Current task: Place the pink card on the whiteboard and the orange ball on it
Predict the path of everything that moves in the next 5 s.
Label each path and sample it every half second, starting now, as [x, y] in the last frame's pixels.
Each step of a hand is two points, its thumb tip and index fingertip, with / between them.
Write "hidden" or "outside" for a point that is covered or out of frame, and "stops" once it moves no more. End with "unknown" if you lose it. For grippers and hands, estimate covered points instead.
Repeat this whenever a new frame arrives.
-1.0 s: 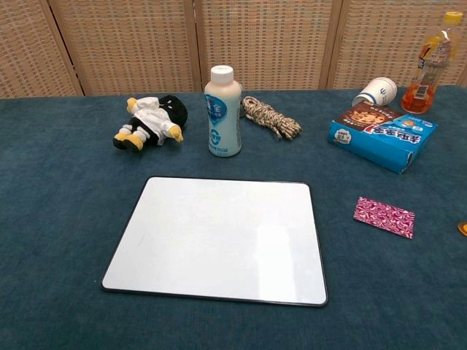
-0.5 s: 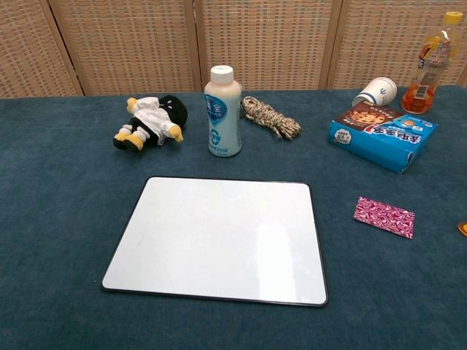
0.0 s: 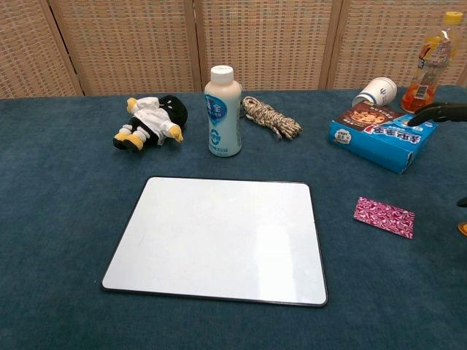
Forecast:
pink patterned card: [384, 217] [384, 217] [384, 217] [384, 217] [384, 217] [385, 215] [355, 193] [284, 179] [250, 218] stops
robot hand: [458, 204]/[409, 124] [418, 217]/[387, 160] [395, 228]/[376, 181] [390, 234]/[375, 191] [390, 237]/[379, 200] [389, 233]/[382, 201] [365, 208]/[355, 182] [295, 192]/[285, 168] [279, 219]/[252, 164] [343, 194]/[318, 150] [446, 215]/[441, 187]

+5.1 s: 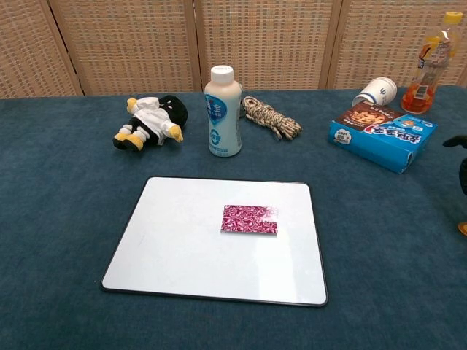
round orange magnet: [466, 229] [466, 229] [466, 229] [466, 229] [466, 229] [453, 222] [378, 186] [277, 190] [250, 202] [247, 212] [247, 218]
robot hand: [466, 219]/[466, 194] [466, 238]/[466, 211] [466, 240]/[464, 219] [466, 240]/[462, 221] [466, 239]/[460, 223] [455, 231]/[450, 215] [383, 197]/[373, 178] [282, 201]/[273, 183] [255, 212]/[246, 195] [259, 215]/[244, 189] [276, 206]/[247, 158]

